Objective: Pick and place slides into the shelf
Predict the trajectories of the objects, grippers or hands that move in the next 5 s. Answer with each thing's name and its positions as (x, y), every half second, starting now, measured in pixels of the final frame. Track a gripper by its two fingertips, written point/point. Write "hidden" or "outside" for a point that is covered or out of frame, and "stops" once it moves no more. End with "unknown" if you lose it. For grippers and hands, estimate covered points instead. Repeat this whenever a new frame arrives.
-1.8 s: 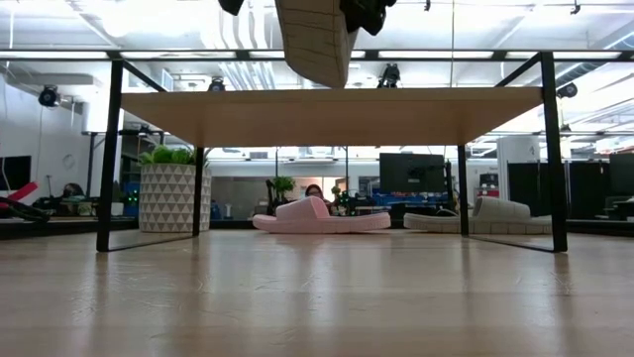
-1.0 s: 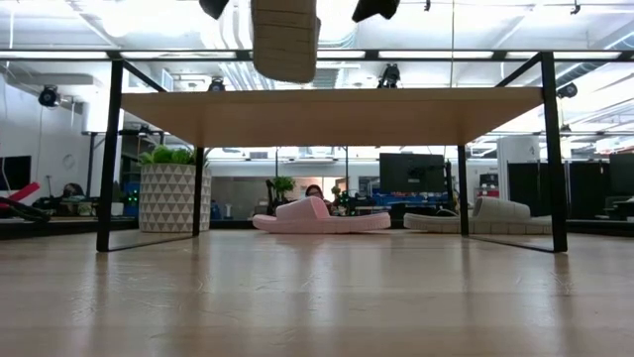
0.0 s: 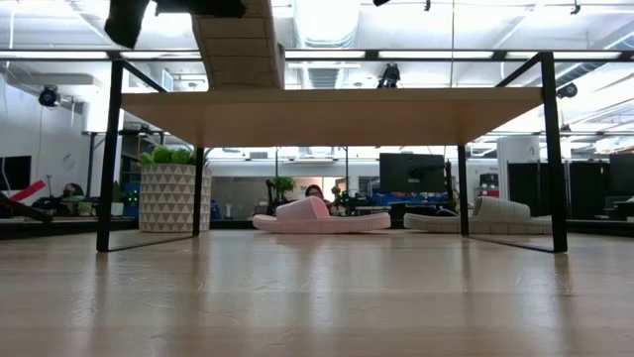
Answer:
beige slide sandal: (241, 43) (224, 49) (218, 52) (202, 62) (196, 62) (195, 61) (195, 61) (195, 62) (194, 61) (192, 66) (187, 63)
robot's left gripper: (239, 0)/(239, 4) (221, 15)/(221, 19) (218, 15)/(218, 31) (207, 39)/(202, 53) (174, 25)/(144, 14) outside (230, 40)/(227, 52) (234, 63)/(231, 75) (230, 73)/(230, 74) (225, 72)/(225, 72) (221, 66)/(221, 66)

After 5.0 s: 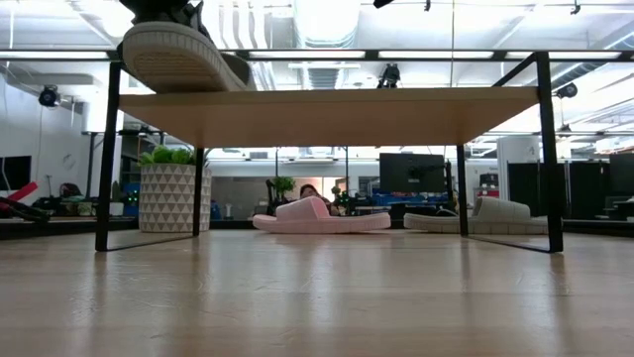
robot's left gripper: (221, 66)/(221, 66) (218, 70)/(218, 71) (221, 62)/(217, 72) (224, 22)/(220, 29) outside (176, 6)/(173, 1) (174, 16)/(172, 13) stops
robot's right gripper: (379, 6)/(385, 3) (379, 6)/(385, 3) (379, 6)/(385, 3) (383, 9)/(389, 5) (434, 11)/(438, 10) (489, 48)/(494, 50) (504, 94)/(516, 101) (525, 143)/(544, 152) (510, 145)/(529, 155) (505, 165)/(524, 174) (511, 199)/(533, 204)

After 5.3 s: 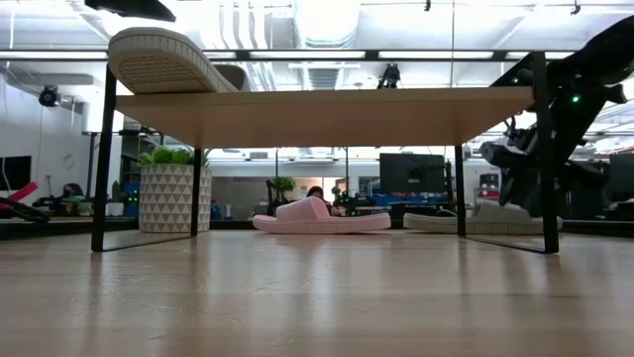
beige slide sandal: (483, 219) (483, 220) (481, 219) (480, 219) (478, 218) (478, 218) (478, 218) (475, 218) (474, 218) (471, 217) (469, 203)
robot's left gripper: (175, 17)/(172, 15) (179, 22)/(176, 21) (180, 23)/(177, 23) stops
robot's right gripper: (501, 206)/(522, 211) (507, 210)/(528, 214) (496, 215)/(517, 222) (495, 209)/(516, 216) (506, 192)/(526, 200) (503, 197)/(523, 206) (498, 197)/(516, 209) (490, 197)/(508, 209) (493, 206)/(504, 214) (493, 201)/(493, 201) (483, 173)/(483, 174)

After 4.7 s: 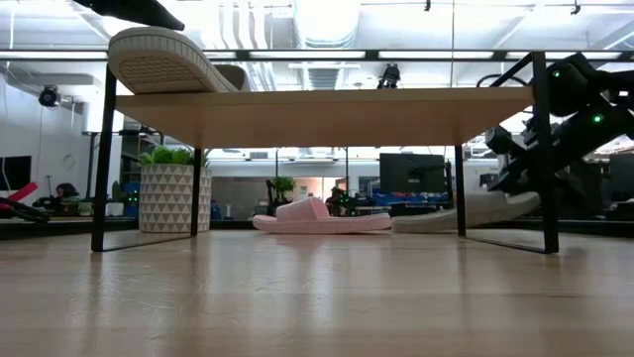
beige slide sandal: (469, 213) (469, 196) (472, 173) (461, 131) (447, 83) (435, 44) hidden hidden hidden hidden hidden
robot's left gripper: (182, 25)/(179, 26) (183, 25)/(180, 25) (183, 24)/(180, 25) (183, 24)/(180, 25) (185, 18)/(183, 16) outside outside outside outside outside outside
robot's right gripper: (489, 191)/(489, 191) (482, 164)/(482, 164) (485, 143)/(486, 143) (480, 98)/(480, 98) (474, 48)/(474, 48) (464, 4)/(464, 4) outside outside outside outside outside

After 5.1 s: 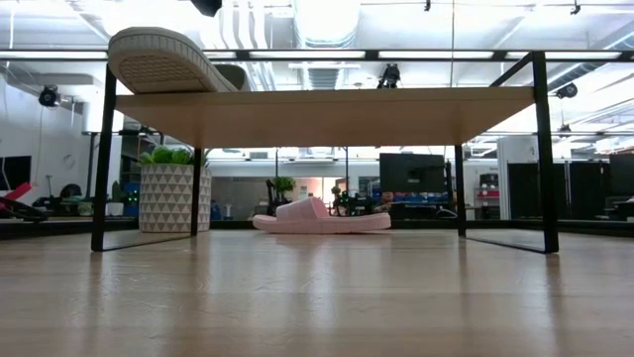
beige slide sandal: hidden hidden hidden (272, 1) (296, 3) hidden hidden hidden hidden hidden hidden

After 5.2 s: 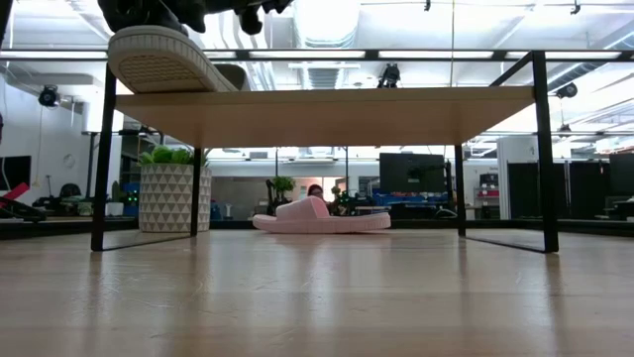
beige slide sandal: hidden hidden hidden hidden hidden (353, 4) (335, 18) (318, 32) (302, 45) (293, 56) (290, 67)
robot's right gripper: outside outside outside outside outside outside outside (333, 5)/(333, 5) (311, 31)/(311, 30) (306, 44)/(306, 44) (304, 65)/(304, 65)

